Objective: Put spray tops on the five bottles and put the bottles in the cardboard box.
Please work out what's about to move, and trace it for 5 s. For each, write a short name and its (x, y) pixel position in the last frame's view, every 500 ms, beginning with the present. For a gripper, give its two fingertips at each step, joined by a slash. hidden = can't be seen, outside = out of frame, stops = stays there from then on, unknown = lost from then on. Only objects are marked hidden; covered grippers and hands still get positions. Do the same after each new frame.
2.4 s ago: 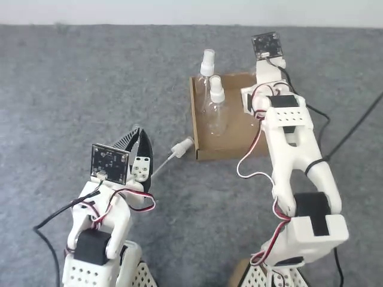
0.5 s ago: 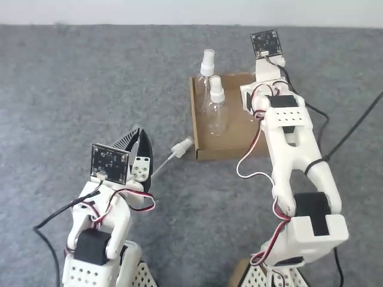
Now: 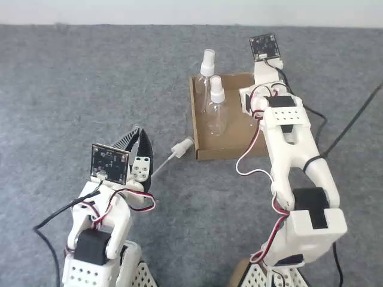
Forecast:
left gripper: (139, 127)/(143, 128) (139, 127)/(143, 128) (139, 127)/(143, 128) (137, 126)/(146, 128) (134, 125)/(150, 127) (145, 129)/(163, 135) (163, 138)/(178, 147) (170, 143)/(179, 149) (143, 137)/(150, 141) (94, 126)/(103, 126) (114, 134)/(123, 135)
right gripper: (250, 106)/(274, 105) (250, 106)/(275, 106) (250, 100)/(275, 100) (258, 114)/(283, 112) (266, 129)/(290, 125) (270, 152)/(293, 148) (269, 171)/(291, 166) stops

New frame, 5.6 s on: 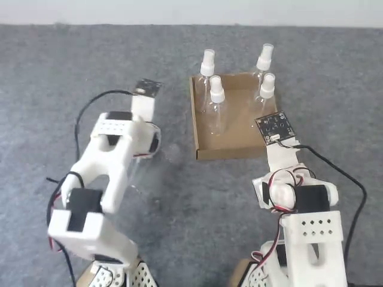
white spray top with tube: hidden hidden hidden (113, 166) (113, 166) (113, 167) (113, 168) (117, 167) (144, 162) (157, 175) (158, 177)
clear bottle without top: (142, 167) (151, 174) (160, 181) (169, 188) (174, 183) hidden hidden hidden (339, 167) hidden hidden
left gripper: (138, 143)/(147, 146) (128, 146)/(137, 148) (118, 149)/(127, 150) (108, 151)/(118, 152) (108, 151)/(118, 152) (109, 152)/(118, 153) (109, 153)/(119, 154) (114, 152)/(123, 153) (142, 146)/(151, 148) (155, 159)/(164, 161) (156, 160)/(166, 162)
right gripper: (269, 173)/(291, 167) (234, 174)/(257, 173) (199, 175)/(223, 178) (164, 176)/(189, 183) (166, 179)/(186, 182) (174, 182)/(191, 177) (183, 186)/(197, 171) (279, 167)/(296, 157) (332, 174)/(349, 166) (336, 179)/(353, 172) (340, 177)/(357, 169)

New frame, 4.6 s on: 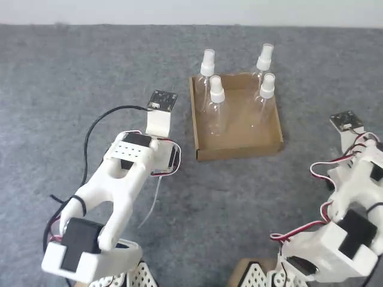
white spray top with tube: (160, 178) (157, 176) (153, 177) (149, 179) (147, 181) (147, 181) (147, 181) (147, 183) (148, 183) (152, 181) (159, 180)
left gripper: (157, 161)/(167, 164) (156, 160)/(166, 162) (153, 160)/(162, 162) (148, 162)/(158, 164) (145, 163)/(155, 165) (145, 163)/(155, 165) (145, 163)/(155, 166) (145, 165)/(155, 168) (146, 165)/(156, 167) (147, 162)/(158, 165) (149, 158)/(164, 160)
right gripper: (336, 181)/(354, 173) (341, 176)/(358, 169) (342, 174)/(360, 166) (334, 168)/(351, 159) (329, 164)/(347, 153) (331, 162)/(351, 150) (337, 155)/(356, 146) (338, 155)/(357, 147) (334, 164)/(354, 160) (321, 181)/(341, 179) (304, 193)/(323, 190)

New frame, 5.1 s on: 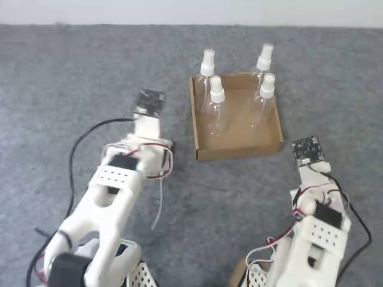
left gripper: (150, 157)/(165, 160) (120, 120)/(144, 120) (107, 128)/(129, 124) (70, 176)/(90, 168) (48, 207)/(64, 197) stops
right gripper: (301, 196)/(319, 192) (297, 205)/(313, 202) (295, 209)/(309, 206) stops

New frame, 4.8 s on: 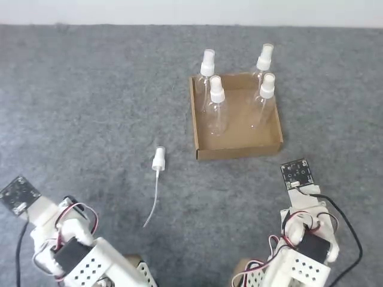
clear bottle without top: hidden hidden (328, 190) (320, 191) stops
left gripper: (48, 207)/(64, 198) (48, 207)/(64, 198) (48, 207)/(64, 198) (50, 208)/(66, 199) (50, 208)/(66, 199) (50, 208)/(66, 199) (50, 208)/(66, 199) (63, 200)/(79, 192) (66, 195)/(81, 188) (78, 170)/(88, 167) (86, 155)/(92, 155)
right gripper: (294, 211)/(308, 208) (294, 211)/(308, 208) (294, 211)/(308, 208) (294, 211)/(308, 208) (294, 211)/(308, 208) (294, 211)/(308, 208) (294, 211)/(308, 208) (294, 211)/(308, 208) (294, 209)/(307, 206) (294, 200)/(304, 198) (294, 195)/(303, 193)

